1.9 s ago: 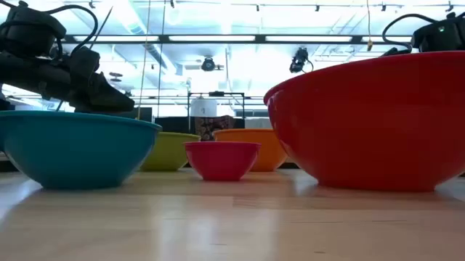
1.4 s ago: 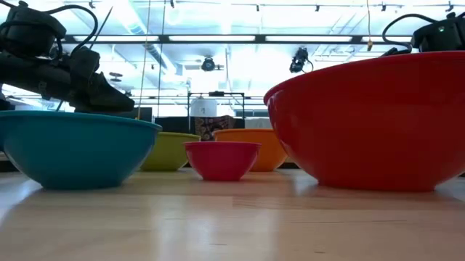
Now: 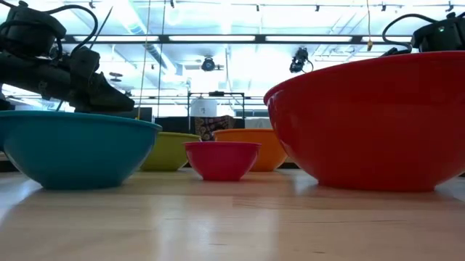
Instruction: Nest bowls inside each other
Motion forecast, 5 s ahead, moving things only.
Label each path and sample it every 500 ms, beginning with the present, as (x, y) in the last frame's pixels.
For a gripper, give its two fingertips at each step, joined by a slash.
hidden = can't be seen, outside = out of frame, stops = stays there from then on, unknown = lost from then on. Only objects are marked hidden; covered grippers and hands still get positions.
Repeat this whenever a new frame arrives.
orange bowl: (254, 149) (254, 149) (254, 149) (254, 149) (254, 149) (254, 149) (254, 149) (255, 148) (257, 147) (258, 145) (270, 97)
robot's left gripper: (132, 109)/(133, 105) (138, 67)/(138, 60) (136, 60)/(136, 51) (127, 42)/(126, 33) (143, 58)/(146, 50) (141, 71)/(155, 57) (141, 71)/(155, 57) (142, 71)/(155, 57) (143, 71)/(156, 56) (146, 71)/(159, 55) (165, 55)/(174, 37)
robot's right gripper: (344, 111)/(345, 110) (344, 111)/(345, 110) (342, 94)/(343, 94) (353, 55)/(354, 65) (311, 34)/(313, 44) (290, 101)/(297, 105) (284, 134)/(298, 141) (285, 150)/(296, 156) (288, 153)/(293, 155) (288, 152)/(289, 153) (281, 121)/(282, 121)

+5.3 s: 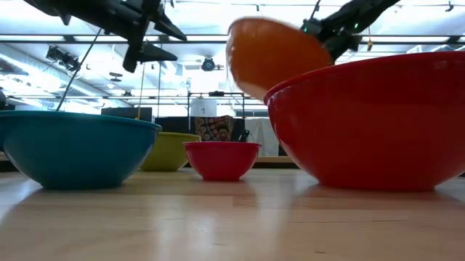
orange bowl: (279, 62) (313, 78) (346, 95) hidden hidden hidden hidden hidden hidden hidden hidden
lime green bowl: (160, 151) (160, 151) (160, 151) (160, 151) (160, 151) (160, 151) (160, 151) (165, 148) (171, 145) (215, 112) (284, 58)
robot's left gripper: (180, 58)/(189, 40) (196, 47)/(204, 27) (194, 44)/(203, 24) (179, 80)/(191, 65) (147, 106)/(165, 92) (113, 118)/(135, 109) (105, 140)/(124, 136) (117, 155)/(128, 154) (130, 152)/(131, 152) (177, 108)/(177, 108) (249, 68)/(249, 68)
robot's right gripper: (285, 89)/(285, 90) (349, 75)/(349, 76) (350, 101)/(350, 102) (347, 127)/(346, 129) (347, 111)/(343, 118) (329, 74)/(329, 82) (324, 80)/(325, 87) (317, 77)/(318, 84) (315, 77)/(317, 84) (321, 84)/(324, 92) (334, 79)/(336, 86)

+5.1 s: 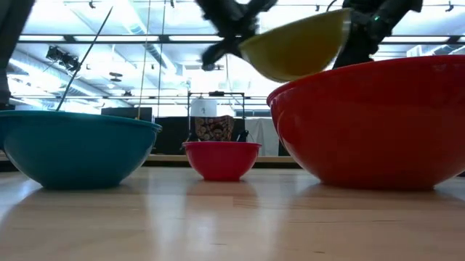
lime green bowl: (298, 47) (385, 51) hidden hidden hidden hidden hidden hidden hidden hidden hidden
teal bowl: (76, 148) (76, 148) (76, 148) (76, 148) (76, 148) (76, 148) (76, 148) (76, 148) (76, 148) (98, 131) (154, 89)
robot's left gripper: (264, 66)/(264, 66) (333, 83)/(334, 82) (320, 92)/(321, 92) (327, 94)/(339, 92) (314, 88)/(327, 83) (320, 100)/(329, 93) (267, 81)/(269, 76) (163, 83)/(159, 72) (102, 143)/(100, 137) (103, 145)/(102, 142) (106, 140)/(106, 140)
robot's right gripper: (338, 73)/(340, 81) (360, 54)/(362, 63) (361, 51)/(364, 60) (361, 51)/(363, 60) (360, 51)/(363, 60) (361, 62)/(364, 72) (359, 55)/(361, 64) (350, 46)/(352, 56) (344, 46)/(346, 56) (343, 44)/(345, 54) (339, 40)/(341, 50)

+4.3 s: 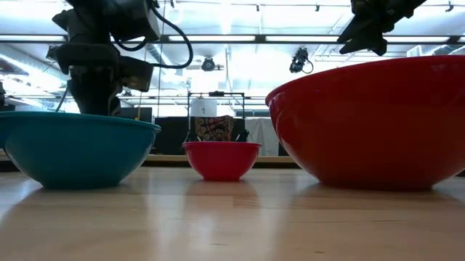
teal bowl: (76, 148) (132, 106) (187, 64) (283, 56) hidden hidden hidden hidden hidden hidden hidden
small pink bowl: (222, 160) (222, 160) (222, 160) (222, 160) (222, 160) (222, 160) (222, 160) (222, 160) (215, 160) (230, 104) (307, 65)
robot's left gripper: (104, 146)/(102, 141) (103, 143)/(103, 143) (158, 87)/(158, 86) (256, 52)/(256, 52) (333, 83)/(335, 82) (320, 91)/(330, 83) (245, 113)/(246, 109) (202, 154)/(206, 150) (198, 161)/(200, 160) (221, 115)/(222, 115) (290, 81)/(290, 81)
robot's right gripper: (343, 44)/(345, 54) (339, 40)/(341, 50) (339, 39)/(340, 50) (329, 51)/(333, 61) (334, 40)/(339, 50) (336, 40)/(340, 51) (339, 43)/(343, 54) (335, 47)/(340, 57) (330, 47)/(334, 57) (329, 46)/(334, 56) (332, 58)/(337, 67)

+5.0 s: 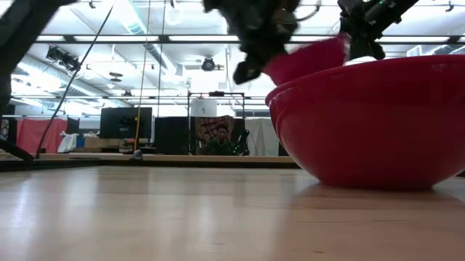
robot's left gripper: (290, 81)/(290, 81) (336, 118)/(337, 117) (330, 108)/(345, 100) (316, 86)/(322, 82) (241, 80)/(245, 74) (178, 86)/(180, 77) (149, 83)/(151, 74) (137, 75)/(138, 66) (125, 81)/(126, 72) (120, 96)/(122, 87) (115, 107)/(116, 104)
robot's right gripper: (332, 58)/(337, 67) (344, 57)/(351, 63) (349, 57)/(355, 63) (364, 58)/(369, 68) (366, 57)/(368, 70) (355, 54)/(354, 67) (375, 38)/(374, 48) (366, 63)/(365, 71) (362, 79)/(362, 86) (361, 81)/(361, 88) (361, 83)/(360, 87)

